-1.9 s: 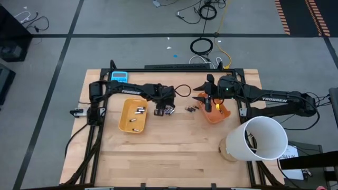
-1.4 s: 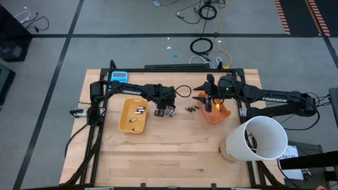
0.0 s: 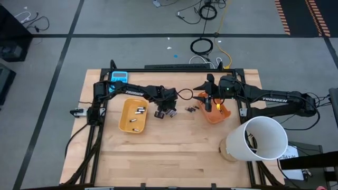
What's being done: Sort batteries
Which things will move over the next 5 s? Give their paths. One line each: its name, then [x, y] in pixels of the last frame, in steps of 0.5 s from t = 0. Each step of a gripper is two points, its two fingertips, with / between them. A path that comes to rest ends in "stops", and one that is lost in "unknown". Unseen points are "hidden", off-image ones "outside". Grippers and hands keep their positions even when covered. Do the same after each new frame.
robot's left gripper: [166, 106]/[165, 108] [162, 102]/[162, 103] [139, 105]/[140, 110] [162, 94]/[163, 100] [171, 90]/[172, 96] [174, 91]/[175, 97] [175, 91]/[175, 96] [172, 93]/[173, 97] [171, 97]/[171, 97] [158, 104]/[158, 104] [137, 107]/[138, 110]

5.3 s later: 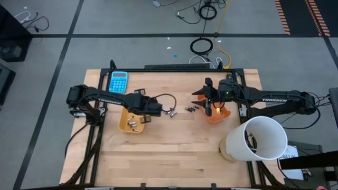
silver battery: [163, 110] hidden hidden hidden hidden hidden hidden [138, 112] [138, 112] [138, 112] hidden
robot's left gripper: [145, 101]/[146, 107] [160, 104]/[160, 110] [162, 105]/[161, 110] [161, 106]/[161, 111] [162, 109]/[162, 110] [152, 107]/[152, 108] [136, 105]/[137, 110] [158, 109]/[158, 115] [163, 111]/[162, 116] [157, 113]/[157, 114] [139, 106]/[140, 110]

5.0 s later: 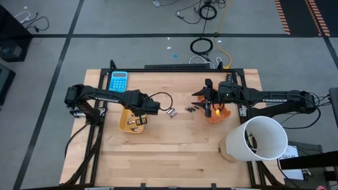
silver battery: [173, 114] [173, 114] hidden hidden hidden hidden hidden [138, 119] stops
robot's left gripper: [140, 106]/[140, 109] [161, 100]/[163, 108] [172, 107]/[174, 114] [174, 111]/[175, 118] [173, 116]/[173, 118] [156, 121]/[156, 122] [144, 108]/[147, 114] [168, 106]/[170, 111] [171, 108]/[173, 113] [172, 111]/[173, 116] [172, 117]/[172, 119]

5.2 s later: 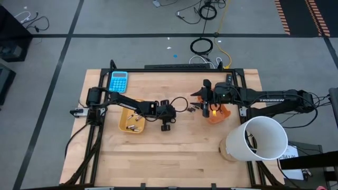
silver battery: hidden hidden [167, 108] [167, 108] hidden hidden hidden [157, 139] hidden hidden hidden
robot's left gripper: [171, 119]/[171, 120] [170, 118]/[170, 119] [147, 111]/[147, 112] [153, 100]/[156, 108] [165, 105]/[167, 111] [167, 109]/[167, 113] [163, 116]/[163, 116] [159, 132]/[159, 134] [154, 163]/[153, 165] [157, 153]/[157, 155] [158, 144]/[158, 144]

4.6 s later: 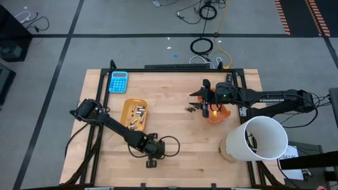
robot's left gripper: [158, 152]/[158, 153] [158, 144]/[158, 144] [155, 162]/[154, 163] [159, 156]/[159, 159] [165, 150]/[164, 157] [167, 138]/[167, 144] [160, 126]/[161, 132] [160, 122]/[161, 128] [161, 120]/[163, 126] [157, 102]/[160, 107] [167, 101]/[169, 107]
robot's right gripper: [189, 103]/[189, 96] [189, 103]/[189, 96] [189, 103]/[189, 96] [189, 103]/[189, 96] [189, 103]/[189, 96] [192, 136]/[190, 131] [194, 157]/[188, 150] [197, 165]/[191, 160] [191, 158]/[191, 158] [170, 112]/[170, 112] [168, 99]/[168, 99]

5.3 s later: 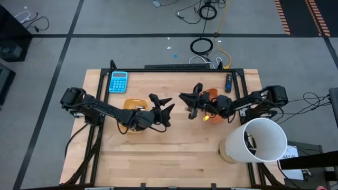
robot's left gripper: [172, 98]/[174, 104] [178, 93]/[181, 103] [181, 94]/[182, 103] [181, 92]/[184, 101] [182, 93]/[183, 100] [182, 94]/[183, 100] [182, 94]/[183, 100] [180, 93]/[182, 99] [165, 101]/[166, 108] [137, 112]/[141, 121] [138, 110]/[142, 119]
robot's right gripper: [179, 94]/[179, 94] [180, 96]/[180, 96] [180, 96]/[180, 96] [180, 97]/[180, 97] [180, 97]/[180, 97] [180, 97]/[180, 97] [180, 98]/[180, 97] [180, 99]/[181, 94] [183, 93]/[184, 88] [188, 86]/[189, 82] [188, 86]/[189, 82]

